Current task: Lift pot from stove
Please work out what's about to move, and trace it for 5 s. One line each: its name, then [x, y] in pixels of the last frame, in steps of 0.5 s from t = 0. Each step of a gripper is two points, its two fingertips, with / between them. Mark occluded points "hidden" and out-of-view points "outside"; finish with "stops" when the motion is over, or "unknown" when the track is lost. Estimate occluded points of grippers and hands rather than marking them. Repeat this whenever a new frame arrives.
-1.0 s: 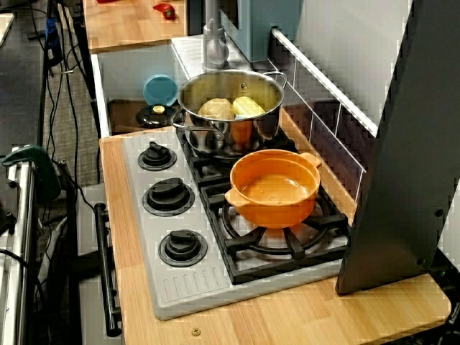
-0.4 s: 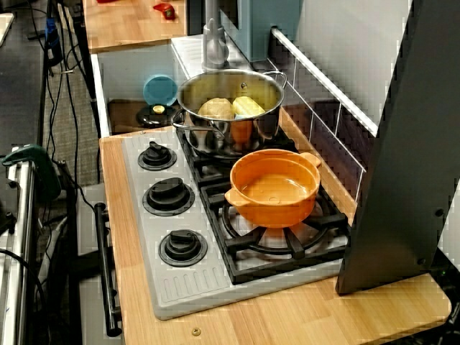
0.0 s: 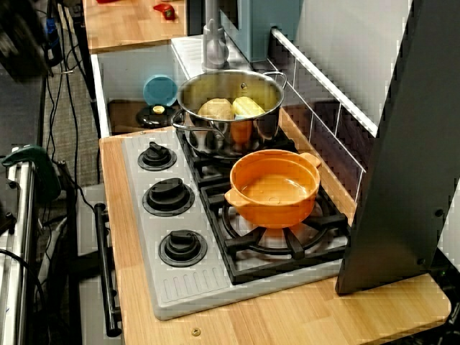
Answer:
black robot gripper: [30, 78]/[26, 63] [102, 96]/[95, 79] [173, 114]/[165, 96] [228, 130]/[216, 106] [271, 147]/[255, 112] [271, 148]/[255, 114] [272, 149]/[255, 115] [273, 193]/[257, 155] [299, 221]/[280, 180] [312, 228]/[294, 192] [301, 224]/[289, 196]

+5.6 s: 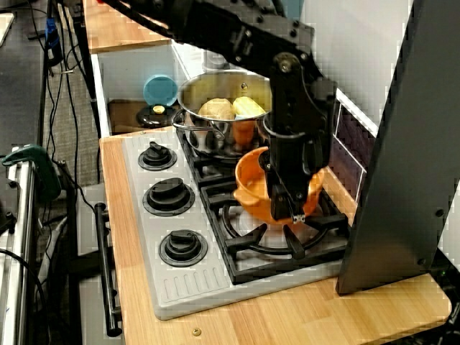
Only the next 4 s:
orange pot: [279, 185] [267, 174] [263, 157] [261, 135] [254, 114] [249, 88] [249, 72] [248, 57] [248, 48]
black robot gripper: [287, 218]/[282, 200] [278, 204]/[274, 187] [274, 183]/[270, 167] [273, 156]/[270, 141] [265, 131]/[262, 117] [260, 99]/[258, 87] [259, 81]/[257, 71] [258, 63]/[256, 54] [258, 52]/[256, 45]

